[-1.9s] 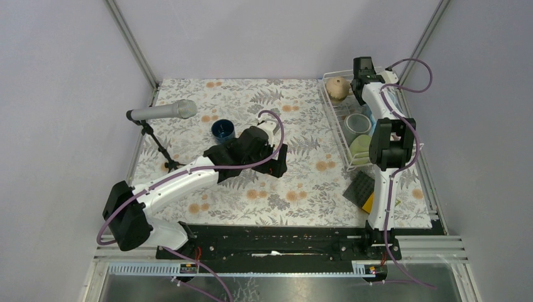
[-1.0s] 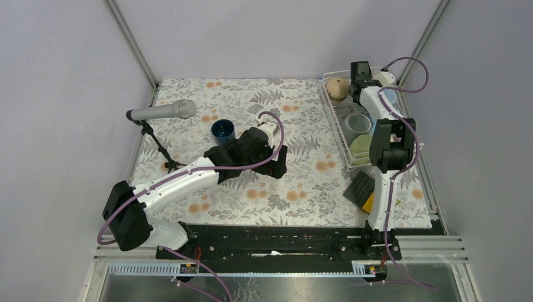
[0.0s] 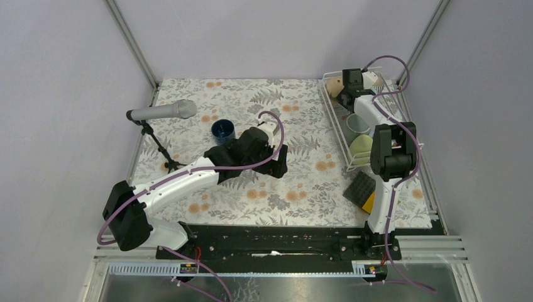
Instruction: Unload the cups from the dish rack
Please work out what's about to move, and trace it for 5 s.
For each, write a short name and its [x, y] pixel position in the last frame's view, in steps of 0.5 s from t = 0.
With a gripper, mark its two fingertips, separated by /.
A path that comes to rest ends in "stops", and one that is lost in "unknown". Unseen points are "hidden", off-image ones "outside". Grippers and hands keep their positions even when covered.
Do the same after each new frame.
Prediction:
robot's right gripper: [342, 100]/[345, 103] [345, 104]/[349, 107] [346, 102]/[355, 108] [347, 102]/[355, 108] [352, 106]/[356, 109] [352, 105]/[360, 110] [354, 106]/[360, 109] [357, 106]/[361, 109] [360, 101]/[365, 103] [361, 97]/[365, 99] [361, 94]/[365, 96]

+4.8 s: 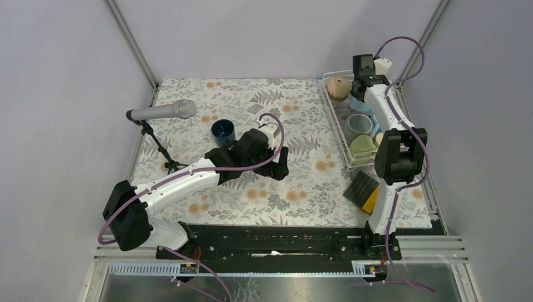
light blue mug: [359, 105] [358, 105] [357, 104] [356, 104] [356, 104] [358, 106] [358, 107] [355, 105] [355, 102] [355, 99] [353, 96]
robot's left gripper: [267, 165]/[288, 172] [267, 165]/[288, 172] [267, 165]/[288, 172] [267, 165]/[288, 172] [267, 165]/[288, 173] [267, 165]/[288, 173] [267, 165]/[288, 173] [267, 166]/[289, 172] [276, 157]/[298, 160] [295, 149]/[312, 144] [319, 145]/[323, 129]
robot's right gripper: [361, 95]/[365, 97] [360, 93]/[364, 96] [358, 93]/[362, 96] [357, 93]/[361, 95] [357, 94]/[361, 96] [353, 100]/[359, 103] [355, 103]/[359, 105] [358, 93]/[363, 95] [362, 89]/[366, 91] [358, 86]/[362, 89] [358, 83]/[362, 86]

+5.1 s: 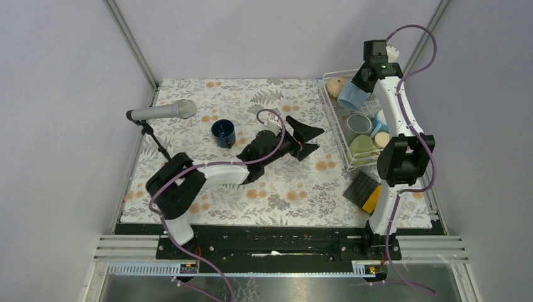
light blue mug: [352, 96] [351, 93] [346, 96] [343, 97] [340, 97] [337, 99] [333, 102] [316, 114] [290, 126] [268, 124] [259, 127]
robot's left gripper: [317, 145]/[323, 130] [328, 122]/[325, 105] [334, 107]/[329, 90] [333, 106]/[329, 92] [335, 98]/[331, 87] [329, 92]/[329, 91] [325, 94]/[325, 94] [317, 104]/[317, 104] [307, 123]/[308, 123] [280, 123]/[281, 123] [268, 124]/[268, 124]
robot's right gripper: [358, 84]/[362, 86] [357, 82]/[361, 85] [354, 82]/[358, 85] [350, 85]/[354, 88] [347, 85]/[351, 88] [344, 90]/[347, 94] [342, 84]/[352, 96] [343, 87]/[360, 101] [341, 86]/[360, 101] [338, 88]/[357, 102] [336, 89]/[354, 103]

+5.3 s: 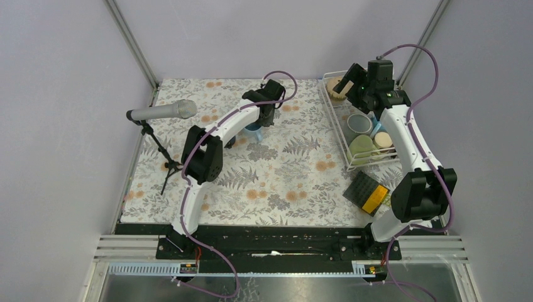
gray mug: [358, 127] [358, 127] [358, 127] [358, 127] [358, 127] [358, 127] [358, 127] [356, 125] [349, 118] [346, 110] [346, 108]
robot's left gripper: [262, 125]/[262, 125] [257, 127]/[259, 127] [252, 122]/[262, 123] [253, 113]/[272, 115] [275, 124]/[298, 131] [277, 148]/[300, 159] [272, 151]/[295, 162] stops
robot's right gripper: [334, 89]/[353, 103] [332, 90]/[350, 104] [331, 91]/[349, 104] [331, 90]/[349, 104] [336, 93]/[356, 105] [348, 116]/[370, 128] [351, 120]/[372, 131] [349, 119]/[370, 130] [343, 107]/[362, 119] [342, 96]/[360, 109] [348, 82]/[365, 95]

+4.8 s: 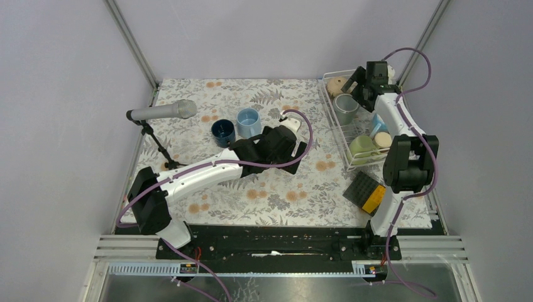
robot's right gripper: [344, 91]/[362, 104] [350, 83]/[366, 95] [342, 80]/[360, 89] [336, 84]/[353, 93] [344, 93]/[361, 104] [347, 92]/[365, 103] [335, 102]/[354, 112] [324, 108]/[342, 118] [321, 97]/[339, 107] [335, 87]/[354, 98] [356, 86]/[373, 98]

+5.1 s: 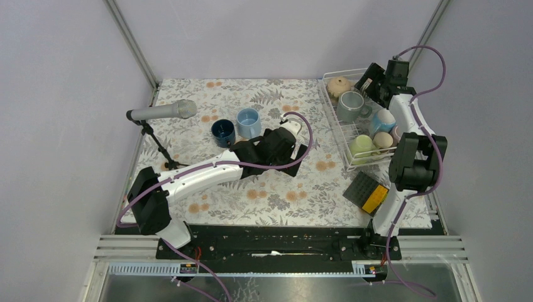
robot's left gripper: [274, 155]/[297, 166] [274, 154]/[297, 165] [274, 154]/[297, 165] [273, 155]/[296, 166] [274, 155]/[296, 167] [274, 155]/[296, 167] [274, 155]/[297, 167] [274, 155]/[297, 167] [274, 155]/[297, 167] [277, 154]/[301, 164] [277, 148]/[301, 153]
robot's right gripper: [356, 86]/[373, 98] [353, 89]/[370, 102] [352, 90]/[368, 102] [351, 94]/[366, 106] [346, 99]/[362, 112] [337, 106]/[355, 117] [340, 115]/[353, 119] [342, 121]/[351, 124] [344, 121]/[349, 122] [349, 118]/[353, 120] [347, 104]/[352, 105]

